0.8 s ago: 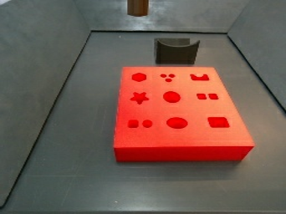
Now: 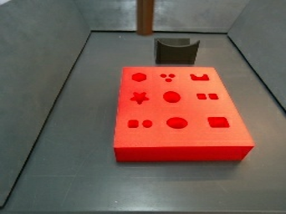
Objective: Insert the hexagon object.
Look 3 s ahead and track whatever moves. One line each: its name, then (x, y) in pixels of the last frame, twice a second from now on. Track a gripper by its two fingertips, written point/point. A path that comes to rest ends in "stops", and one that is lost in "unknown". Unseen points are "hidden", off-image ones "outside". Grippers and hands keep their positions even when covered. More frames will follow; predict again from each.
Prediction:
brown hexagonal peg: (145, 10) (151, 28) (143, 44) (139, 50) (136, 57) (138, 67) (138, 75)
gripper: outside (161, 20)/(141, 21) (152, 37)/(134, 40) (147, 47)/(130, 48) (144, 50)/(127, 52) (147, 65)/(130, 65) (146, 74)/(130, 74)

